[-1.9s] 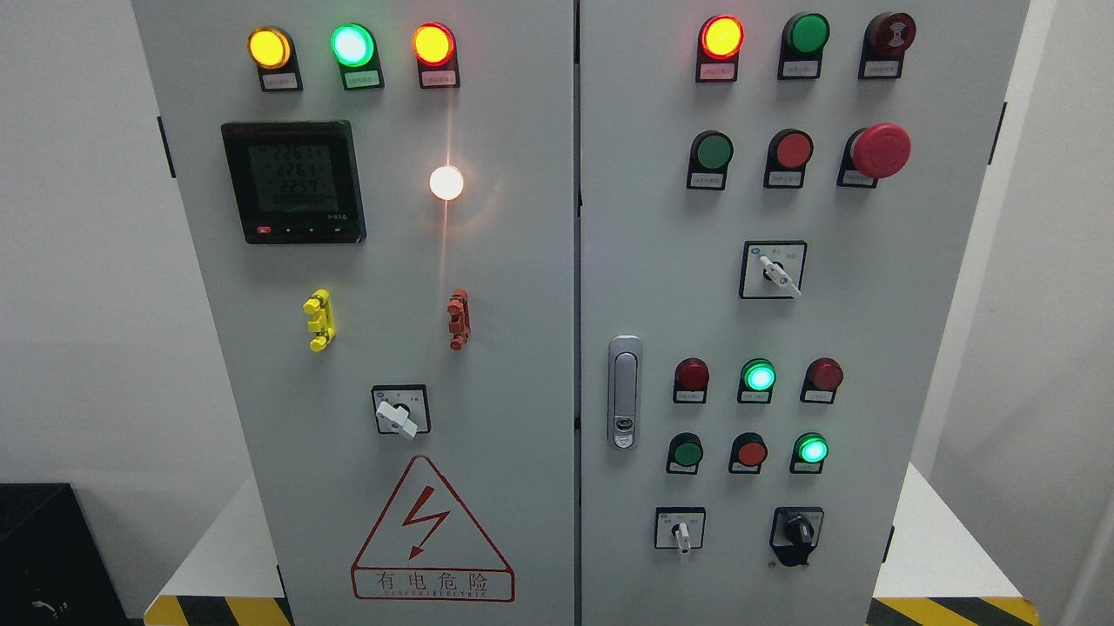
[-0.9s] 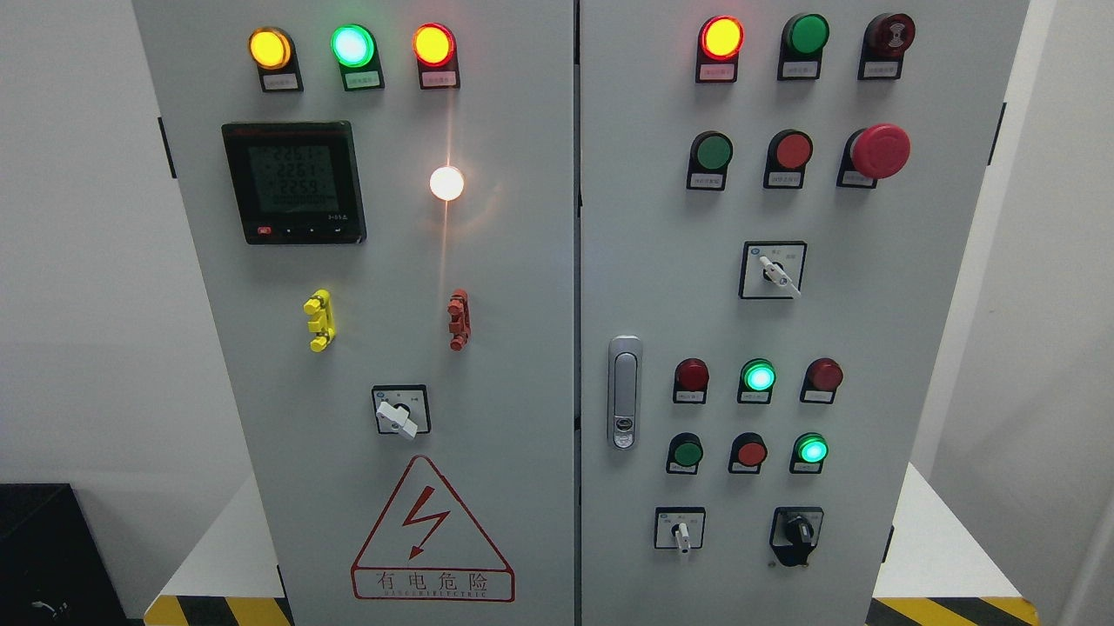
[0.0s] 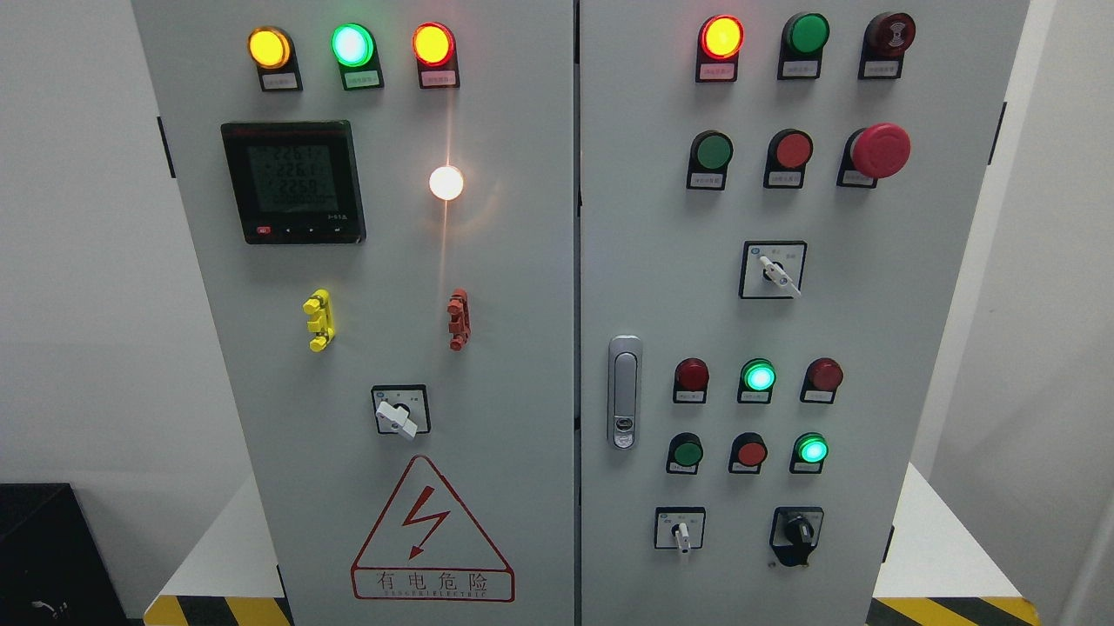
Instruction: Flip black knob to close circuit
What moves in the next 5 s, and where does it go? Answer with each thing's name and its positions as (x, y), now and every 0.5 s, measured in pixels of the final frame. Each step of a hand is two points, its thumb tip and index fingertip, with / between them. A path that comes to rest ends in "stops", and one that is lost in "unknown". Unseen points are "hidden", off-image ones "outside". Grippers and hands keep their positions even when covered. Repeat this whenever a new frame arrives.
right robot hand: outside outside outside outside outside outside outside outside (764, 610)/(832, 610) (766, 596)/(834, 596) (770, 575)/(838, 575)

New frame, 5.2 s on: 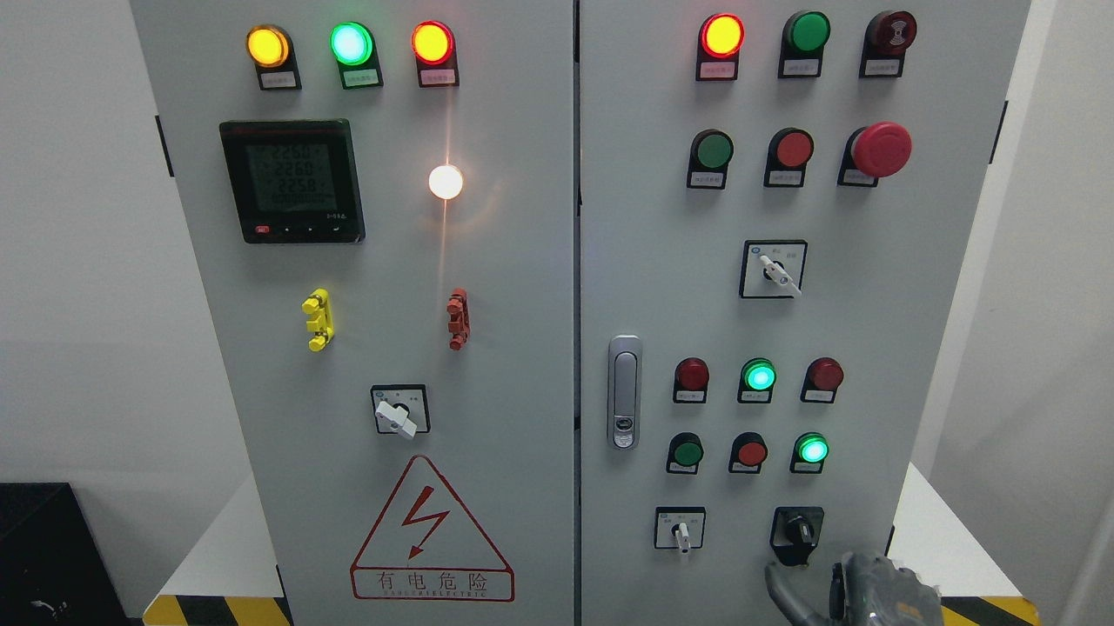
right robot hand: (771, 567)/(841, 567) (780, 555)/(849, 554) (786, 554)/(859, 551) (795, 557)/(869, 553) (803, 560)/(876, 554) (806, 560)/(879, 554) (809, 560)/(882, 553) (798, 570)/(869, 564) (783, 583)/(852, 579) (768, 596)/(834, 594) outside

